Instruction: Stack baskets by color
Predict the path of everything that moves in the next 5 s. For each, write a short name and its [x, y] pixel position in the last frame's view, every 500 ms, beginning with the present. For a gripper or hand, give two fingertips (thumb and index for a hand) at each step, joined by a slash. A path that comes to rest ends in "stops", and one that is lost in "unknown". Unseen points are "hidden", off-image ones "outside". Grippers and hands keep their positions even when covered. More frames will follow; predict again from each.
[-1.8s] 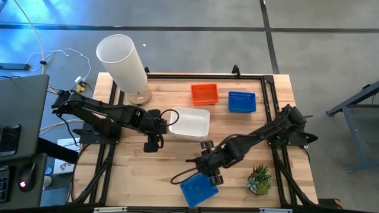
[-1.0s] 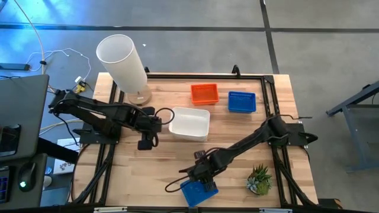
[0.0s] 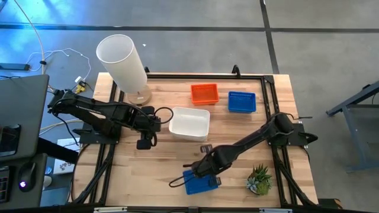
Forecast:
blue plastic basket: [200, 180] [205, 155] [221, 120] [233, 97] [239, 96] [241, 97] [240, 100] stops
robot's left gripper: [156, 128]/[155, 134] [156, 128]/[156, 134] [158, 126]/[157, 132] [162, 121]/[162, 127] [166, 108]/[166, 114] stops
robot's right gripper: [206, 168]/[206, 168] [212, 144]/[212, 144] [231, 113]/[231, 113] [244, 87]/[244, 87] [251, 86]/[251, 86] [248, 90]/[248, 90] [247, 93]/[247, 92] [248, 92]/[249, 89] [246, 93]/[247, 90] [246, 92]/[246, 92] [246, 94]/[246, 94]

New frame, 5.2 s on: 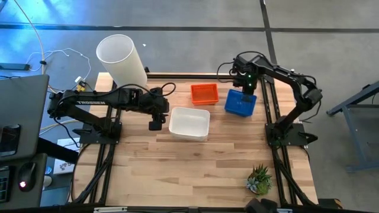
blue plastic basket: [240, 102] [240, 103] [240, 103] [240, 103] [241, 100] [242, 95] stops
blue plastic basket: [240, 104] [240, 104] [240, 105] [240, 104] [241, 101] [242, 97] stops
stack of white baskets: [189, 124] [189, 124] [189, 124] [189, 124] [189, 124] [189, 124] [189, 124] [194, 123] [202, 123] [205, 122] [205, 122]
robot's left gripper: [168, 108]/[168, 114] [168, 108]/[168, 114] [168, 108]/[168, 114] [168, 108]/[168, 114] [168, 108]/[168, 114] [168, 111]/[168, 117] [165, 118]/[165, 123] [172, 122]/[172, 127] [183, 120]/[183, 125] [182, 120]/[182, 125] [177, 126]/[176, 131]
robot's right gripper: [246, 95]/[246, 95] [247, 96]/[248, 94] [241, 103]/[243, 99] [234, 120]/[236, 115] [240, 115]/[242, 111] [242, 112]/[244, 107] [236, 114]/[238, 110] [239, 109]/[241, 105] [241, 106]/[244, 102] [241, 106]/[244, 101] [233, 109]/[236, 104]

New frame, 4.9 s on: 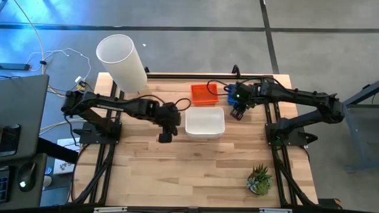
robot's left gripper: [177, 124]/[176, 129] [174, 129]/[173, 135] [163, 124]/[163, 130] [157, 123]/[156, 128] [153, 122]/[153, 127] [149, 120]/[149, 125] stops
robot's right gripper: [235, 107]/[238, 103] [228, 114]/[230, 109] [229, 113]/[232, 109] [230, 115]/[233, 111] [226, 119]/[229, 114] [218, 119]/[220, 114] [227, 115]/[229, 109] [231, 121]/[231, 115] [233, 123]/[234, 118] [234, 119]/[236, 114] [234, 118]/[236, 113]

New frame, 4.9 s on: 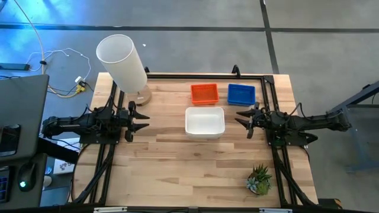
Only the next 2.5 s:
human hand: outside outside outside outside [1, 199]/[10, 186] [6, 192]/[15, 179]

